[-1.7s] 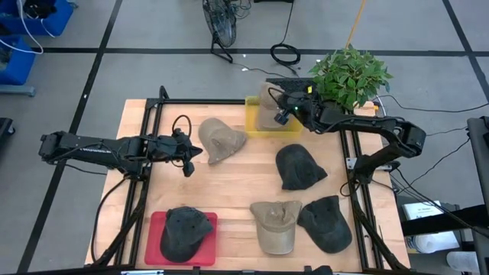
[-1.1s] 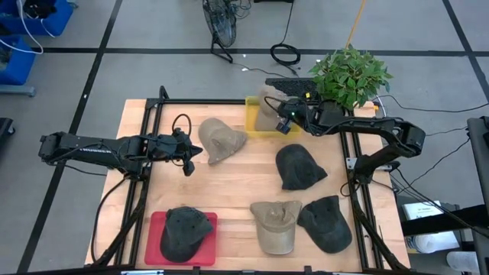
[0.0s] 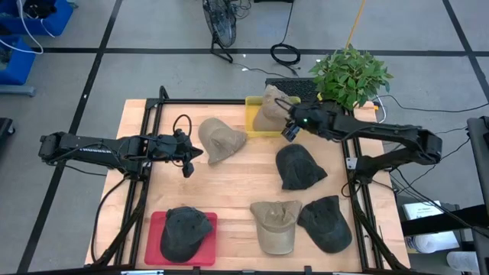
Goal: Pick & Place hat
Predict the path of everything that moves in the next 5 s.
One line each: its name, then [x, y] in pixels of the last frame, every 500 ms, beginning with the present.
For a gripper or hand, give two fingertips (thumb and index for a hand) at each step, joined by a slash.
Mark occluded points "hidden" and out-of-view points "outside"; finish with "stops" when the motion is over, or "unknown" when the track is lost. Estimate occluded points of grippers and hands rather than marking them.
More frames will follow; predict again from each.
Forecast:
beige cap: [276, 226] [276, 226] [276, 226] [276, 226] [276, 226] [276, 226] [276, 226] [278, 228] [274, 217] [252, 193] [246, 166]
robot's left gripper: [204, 152]/[204, 152] [204, 152]/[204, 152] [204, 151]/[205, 154] [203, 149]/[206, 161] [204, 160]/[205, 174] [233, 180]/[235, 194] [256, 196]/[257, 210] [261, 208]/[261, 217] [258, 202]/[258, 202] [243, 184]/[243, 184] [237, 153]/[237, 153]
robot's right gripper: [284, 117]/[291, 110] [277, 135]/[278, 134] [270, 151]/[270, 151] [267, 166]/[267, 166] [268, 182]/[268, 182] [294, 174]/[294, 174] [297, 180]/[297, 180] [297, 179]/[297, 179] [297, 174]/[297, 174] [292, 184]/[292, 184] [289, 182]/[289, 182]

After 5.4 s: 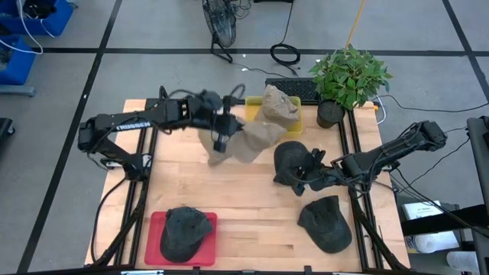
beige cap: [256, 141] [263, 125] [270, 118] [274, 111] stops
human hand: outside outside [238, 270]/[244, 264] [234, 262]/[241, 257] [228, 258]/[236, 252] [224, 256]/[233, 246] outside outside outside outside outside
robot's left gripper: [246, 127]/[246, 128] [256, 113]/[256, 113] [265, 102]/[265, 102] [264, 92]/[264, 92] [256, 100]/[256, 100] [257, 94]/[257, 97] [245, 85]/[246, 97] [231, 93]/[235, 101] [248, 148]/[248, 148] [225, 159]/[225, 159] [203, 153]/[203, 153]
robot's right gripper: [288, 168]/[288, 168] [285, 155]/[285, 155] [283, 152]/[283, 152] [276, 152]/[276, 152] [274, 150]/[274, 150] [274, 149]/[274, 149] [279, 149]/[279, 149] [283, 152]/[283, 152] [284, 152]/[284, 152] [278, 164]/[278, 164] [263, 177]/[263, 177]

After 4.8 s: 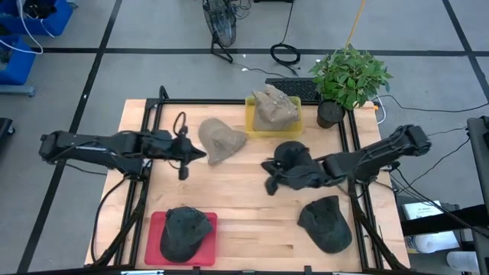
dark gray cap: [297, 164] [297, 164] [297, 164] [297, 164] [298, 163] [300, 161] [300, 162] [296, 168] [263, 189] [266, 186] [270, 183]
robot's left gripper: [207, 155]/[207, 155] [202, 157]/[202, 157] [200, 158]/[200, 158] [200, 156]/[200, 157] [200, 155]/[200, 155] [201, 153]/[201, 153] [201, 153]/[201, 153] [204, 145]/[204, 146] stops
robot's right gripper: [261, 163]/[261, 163] [276, 191]/[276, 191] [286, 194]/[290, 196] [292, 186]/[303, 191] [291, 178]/[302, 185] [296, 168]/[306, 173] [303, 169]/[303, 169] [298, 166]/[298, 166] [277, 181]/[277, 180] [284, 175]/[284, 175] [279, 172]/[282, 169]

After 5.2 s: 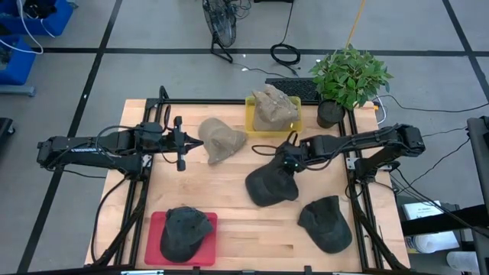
dark gray cap: [271, 182] [271, 182] [271, 182] [268, 181] [272, 178] [276, 162] [255, 160] [228, 186] [211, 204] [194, 222] [185, 233]
robot's left gripper: [205, 142]/[205, 143] [205, 142]/[205, 142] [205, 140]/[205, 141] [204, 137]/[204, 138] [204, 135]/[204, 136] [202, 130]/[202, 130] [202, 136]/[202, 136] [198, 152]/[198, 152] [191, 155]/[191, 155] stops
robot's right gripper: [281, 172]/[287, 167] [289, 181]/[300, 177] [280, 183]/[289, 181] [282, 186]/[291, 183] [284, 179]/[284, 179] [278, 153]/[279, 153] [258, 150]/[258, 150] [231, 174]/[231, 174] [205, 203]/[205, 203] [190, 216]/[190, 216] [190, 227]/[190, 227]

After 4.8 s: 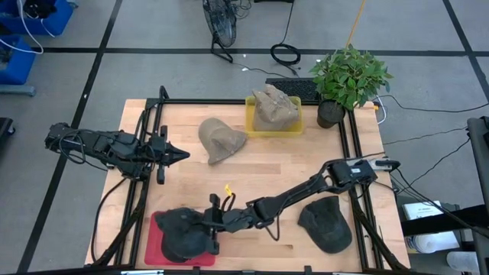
robot's left gripper: [191, 155]/[191, 155] [191, 157]/[191, 157] [191, 158]/[191, 158] [191, 159]/[191, 159] [215, 170]/[215, 170] [230, 168]/[230, 168] [230, 145]/[232, 151] [224, 126]/[225, 140] [226, 120]/[225, 133] [232, 131]/[232, 142] [228, 140]/[228, 140]
robot's right gripper: [190, 225]/[190, 225] [193, 229]/[193, 228] [197, 232]/[199, 223] [227, 195]/[230, 183] [279, 179]/[280, 178] [293, 171]/[293, 170] [290, 163]/[290, 162] [291, 142]/[291, 142] [291, 132]/[291, 132] stops

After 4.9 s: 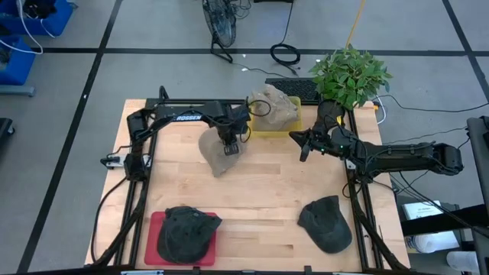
beige cap: [221, 150] [228, 128] [233, 120] [238, 113] [242, 105] [242, 115] [255, 109] [265, 108] [269, 107] stops
robot's left gripper: [230, 142]/[231, 142] [231, 117]/[231, 118] [231, 104]/[231, 104] [237, 97]/[237, 97] [237, 96]/[238, 97] [226, 99]/[230, 102] [221, 97]/[229, 104] [238, 111]/[243, 116] [253, 121]/[256, 125] [254, 112]/[258, 116] [253, 119]/[256, 122]
robot's right gripper: [288, 132]/[288, 132] [286, 135]/[287, 134] [268, 135]/[271, 127] [249, 133]/[255, 119] [245, 120]/[248, 116] [245, 114]/[246, 114] [256, 102]/[256, 102] [270, 99]/[270, 99] [268, 98]/[268, 98] [271, 99]/[271, 99] [272, 100]/[272, 100]

